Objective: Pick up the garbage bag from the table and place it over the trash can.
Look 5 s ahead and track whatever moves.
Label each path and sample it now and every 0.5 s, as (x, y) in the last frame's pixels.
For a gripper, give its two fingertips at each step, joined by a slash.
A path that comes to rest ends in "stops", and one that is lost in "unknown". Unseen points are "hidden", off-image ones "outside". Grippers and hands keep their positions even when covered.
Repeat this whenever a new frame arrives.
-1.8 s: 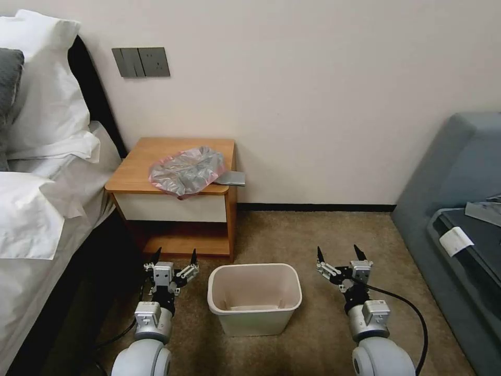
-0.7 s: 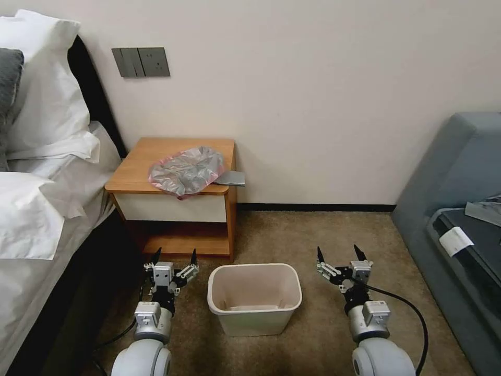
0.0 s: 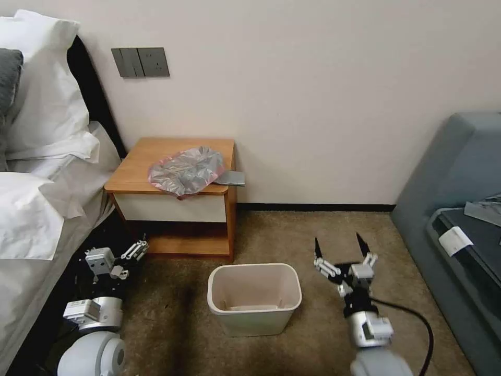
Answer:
gray plastic garbage bag: (190, 171) (190, 171) (190, 171) (190, 171) (191, 171) (191, 171) (198, 207) (206, 252) (212, 280) stops
robot's left gripper: (109, 229)/(148, 223) (155, 250)/(189, 249) (144, 252)/(178, 250) (148, 256)/(183, 254) (153, 260)/(187, 258) (154, 260)/(188, 258) (127, 267)/(162, 261) (122, 268)/(155, 259) (123, 272)/(156, 262) (123, 269)/(156, 260) (121, 243)/(157, 236)
robot's right gripper: (357, 230)/(317, 235) (295, 173)/(269, 197) (248, 168)/(239, 195) (244, 169)/(240, 191) (242, 172)/(240, 180) (239, 177)/(239, 177) (243, 187)/(243, 188) (254, 242)/(254, 243) (263, 279)/(263, 279) (273, 274)/(270, 285) (317, 249)/(305, 277)

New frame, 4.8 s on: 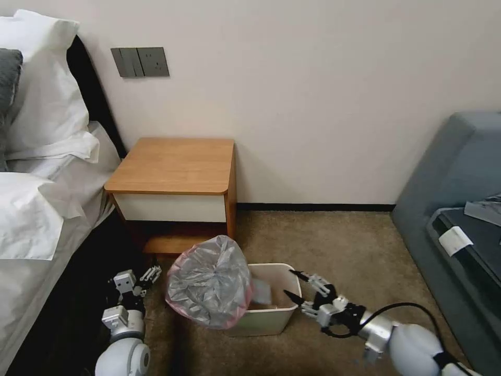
gray plastic garbage bag: (212, 282) (214, 283) (217, 284) (229, 290) (232, 293) (235, 295) (230, 296) (225, 298) (220, 276) (217, 261) (215, 259)
pale green trash can: (254, 298) (254, 298) (254, 298) (254, 298) (254, 298) (253, 299) (248, 300) (243, 302) (238, 276) (235, 257) (233, 255)
robot's left gripper: (121, 259)/(155, 250) (134, 225)/(172, 221) (172, 259)/(206, 259) (186, 276)/(217, 275) (188, 278)/(218, 280) (200, 273)/(223, 275) (211, 280)/(219, 281) (208, 284)/(209, 284) (197, 246)/(198, 246) (190, 237)/(191, 237) (191, 237)/(192, 237)
robot's right gripper: (297, 268)/(291, 289) (330, 232)/(310, 262) (328, 233)/(304, 262) (323, 237)/(300, 266) (312, 243)/(290, 273) (303, 250)/(283, 281) (302, 251)/(281, 282) (297, 251)/(276, 283) (292, 219)/(256, 244) (248, 214)/(229, 251) (233, 214)/(225, 241)

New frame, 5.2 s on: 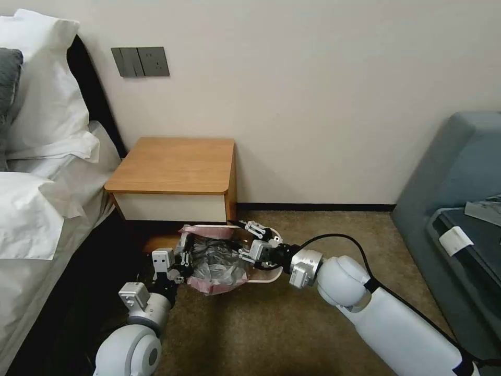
gray plastic garbage bag: (215, 259) (216, 261) (214, 258) (215, 251) (213, 245) (208, 241) (206, 239) (207, 237) (206, 237) (203, 238) (201, 239)
pale green trash can: (233, 255) (234, 255) (230, 265) (232, 261) (231, 258) (226, 253) (226, 251) (227, 249) (226, 248) (220, 247) (214, 246)
robot's left gripper: (192, 237)/(193, 237) (192, 238)/(193, 238) (190, 240)/(191, 240) (196, 227)/(197, 227) (176, 232)/(177, 232) (176, 228)/(177, 228) (178, 223)/(180, 223) (180, 223)/(181, 223) (179, 223)/(180, 223) (169, 231)/(170, 231) (165, 236)/(166, 236)
robot's right gripper: (232, 221)/(227, 239) (229, 231)/(229, 231) (237, 209)/(237, 209) (253, 205)/(253, 205) (266, 200)/(256, 212) (265, 245)/(235, 256) (257, 260)/(225, 271) (240, 262)/(219, 270) (230, 263)/(227, 264) (231, 255)/(231, 255) (243, 259)/(243, 259)

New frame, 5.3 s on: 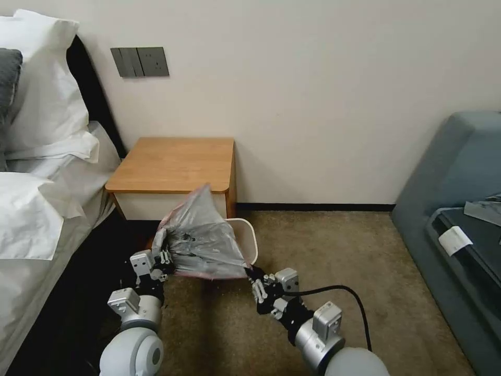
gray plastic garbage bag: (199, 240) (203, 238) (210, 239) (211, 241) (213, 242) (217, 241) (221, 239) (226, 236) (229, 236) (232, 237) (235, 237)
pale green trash can: (211, 246) (214, 242) (222, 239) (226, 239) (229, 240) (230, 242) (230, 244) (230, 246) (232, 244) (234, 241) (236, 237)
robot's left gripper: (163, 235)/(165, 234) (168, 230)/(169, 229) (177, 224)/(178, 224) (187, 220)/(188, 220) (186, 224)/(187, 223) (185, 228)/(186, 228) (185, 224)/(186, 224) (180, 220)/(180, 220) (174, 220)/(175, 219) (178, 229)/(179, 229) (190, 231)/(190, 231)
robot's right gripper: (248, 268)/(244, 270) (257, 257)/(232, 269) (262, 232)/(229, 241) (252, 235)/(225, 240) (240, 238)/(231, 240) (241, 234)/(241, 234) (267, 224)/(267, 224) (281, 226)/(281, 226) (278, 240)/(278, 240) (285, 235)/(285, 235) (291, 236)/(291, 237)

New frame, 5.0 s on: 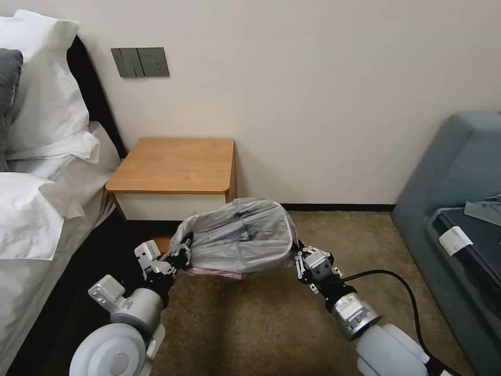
gray plastic garbage bag: (235, 237) (241, 234) (243, 235) (235, 240) (226, 246) (221, 248) (218, 247) (215, 248) (210, 250) (223, 260) (241, 277)
pale green trash can: (236, 237) (243, 237) (245, 239) (236, 243) (227, 248) (222, 249) (218, 248) (215, 249) (211, 251) (223, 262) (239, 284)
robot's left gripper: (190, 231)/(190, 231) (197, 228)/(198, 227) (198, 229)/(199, 228) (179, 240)/(180, 240) (180, 235)/(181, 234) (180, 230)/(181, 230) (177, 229)/(178, 229) (176, 229)/(178, 229) (171, 231)/(172, 231) (177, 249)/(178, 249) (202, 272)/(203, 272)
robot's right gripper: (291, 236)/(291, 237) (298, 239)/(298, 239) (302, 239)/(300, 241) (309, 236)/(292, 253) (295, 198)/(261, 228) (230, 212)/(221, 227) (211, 239)/(211, 239) (217, 251)/(217, 251) (207, 255)/(207, 255) (220, 240)/(220, 240) (295, 202)/(277, 210)

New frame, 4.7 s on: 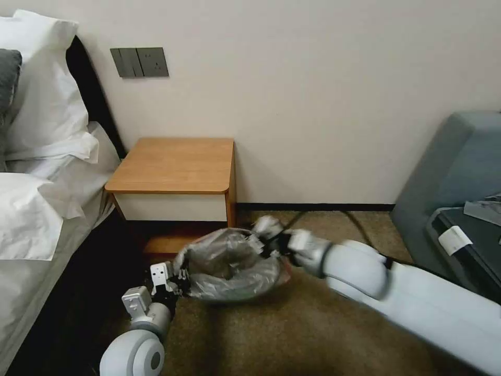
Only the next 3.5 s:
gray plastic garbage bag: (231, 266) (248, 285) (250, 288) stops
pale green trash can: (230, 269) (245, 294) (247, 296) stops
robot's left gripper: (189, 262)/(190, 261) (205, 279)/(206, 279) (203, 286)/(208, 285) (190, 283)/(213, 278) (161, 255)/(193, 248) (161, 254)/(189, 253) stops
robot's right gripper: (250, 220)/(246, 226) (314, 197)/(288, 207) (317, 205)/(283, 217) (311, 213)/(277, 226) (332, 240)/(296, 245) (351, 246)/(313, 249) stops

